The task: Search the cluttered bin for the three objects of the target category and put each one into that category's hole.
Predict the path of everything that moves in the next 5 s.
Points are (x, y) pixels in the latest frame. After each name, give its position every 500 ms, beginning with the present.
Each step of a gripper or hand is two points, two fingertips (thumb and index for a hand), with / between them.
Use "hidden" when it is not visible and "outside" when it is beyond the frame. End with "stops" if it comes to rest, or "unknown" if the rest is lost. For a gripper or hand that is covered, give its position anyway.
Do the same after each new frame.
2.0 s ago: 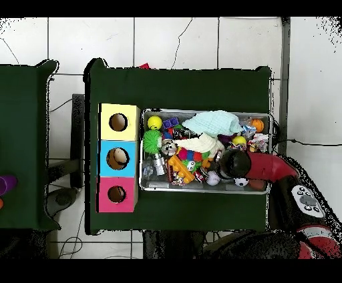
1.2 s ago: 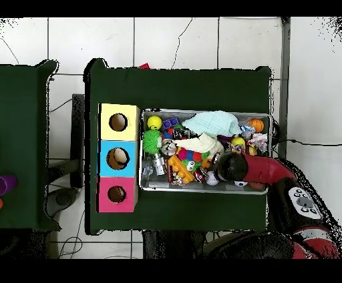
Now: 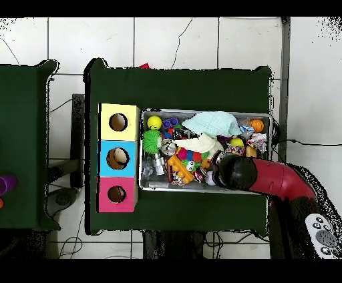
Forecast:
cream cloth: (200, 145) (200, 145) (200, 145) (200, 145) (200, 145) (200, 145) (200, 145) (201, 145) (203, 144) (209, 141) (216, 140)
orange toy brick: (181, 169) (181, 169) (181, 169) (181, 169) (181, 169) hidden hidden hidden (183, 168) (186, 165) (186, 163)
green spiky ball: (190, 164) (190, 164) (190, 164) (190, 164) hidden hidden hidden hidden hidden (198, 156) (206, 158)
gripper: (223, 157)/(232, 162) (217, 159)/(227, 163) (206, 160)/(215, 164) (196, 158)/(206, 162) (190, 156)/(199, 161) (184, 156)/(193, 161) (178, 160)/(187, 165) (187, 158)/(194, 163) (192, 157)/(199, 162) (205, 151)/(212, 157) (216, 153)/(223, 159)

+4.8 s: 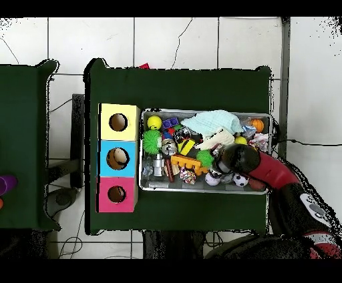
cream cloth: (215, 140) (217, 139) (217, 139) (217, 139) (215, 138) (210, 138) (209, 143) (209, 145) stops
orange toy brick: (186, 163) (186, 163) (186, 163) (186, 163) (185, 162) (183, 163) (178, 163) stops
green spiky ball: (205, 158) (207, 159) (209, 159) (209, 159) (205, 158) hidden hidden hidden (190, 162) stops
gripper: (215, 153)/(222, 159) (215, 153)/(223, 158) (215, 153)/(223, 158) (216, 153)/(223, 157) (211, 151)/(219, 155) (198, 147)/(207, 150) (186, 149)/(195, 153) (185, 154)/(194, 159) (202, 159)/(211, 165) (223, 164)/(231, 171) (234, 162)/(241, 169)

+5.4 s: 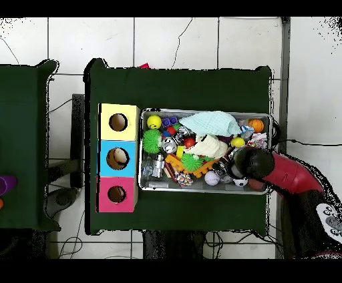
cream cloth: (208, 146) (208, 146) (208, 146) (208, 146) (208, 146) (207, 146) (203, 147) (198, 148) (194, 149) (191, 150) (190, 150)
human hand: outside outside outside outside outside (98, 28)/(99, 34) (77, 41)/(84, 43) (37, 77)/(46, 81) outside outside outside
gripper: (233, 156)/(240, 162) (229, 151)/(237, 157) (232, 149)/(239, 156) (234, 148)/(241, 155) (234, 147)/(241, 153) (230, 142)/(238, 148) (223, 141)/(231, 146) (217, 140)/(226, 145) (210, 140)/(218, 146) (202, 140)/(210, 146) (200, 138)/(207, 144)

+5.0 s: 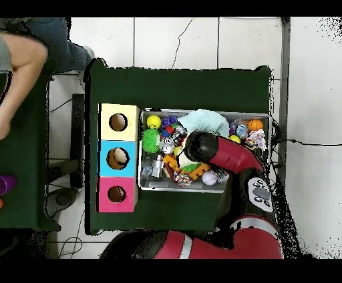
cream cloth: (190, 150) (189, 149) hidden hidden hidden (184, 144) stops
human hand: outside (0, 137)/(2, 143) outside outside outside outside outside outside outside (0, 187)/(2, 198) outside
gripper: (200, 138)/(207, 144) (196, 133)/(203, 141) (185, 127)/(191, 134) (173, 125)/(179, 133) (173, 126)/(178, 134) (190, 138)/(194, 147) (220, 154)/(225, 164) (245, 162)/(249, 172) (244, 161)/(250, 170) (240, 154)/(246, 162) (242, 152)/(248, 160)

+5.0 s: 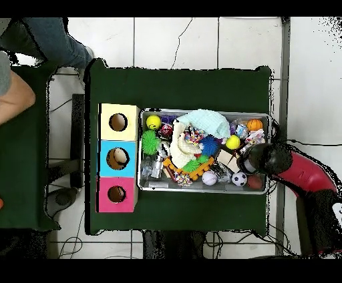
pink bowl: hidden (1, 100) (1, 100) (2, 137) (2, 155) stops
gripper: (242, 152)/(248, 160) (239, 152)/(246, 160) (229, 149)/(236, 156) (220, 149)/(227, 156) (208, 153)/(216, 160) (200, 165)/(207, 171) (196, 176)/(203, 183) (196, 177)/(203, 183) (198, 175)/(205, 182) (198, 174)/(205, 181) (200, 173)/(207, 179)

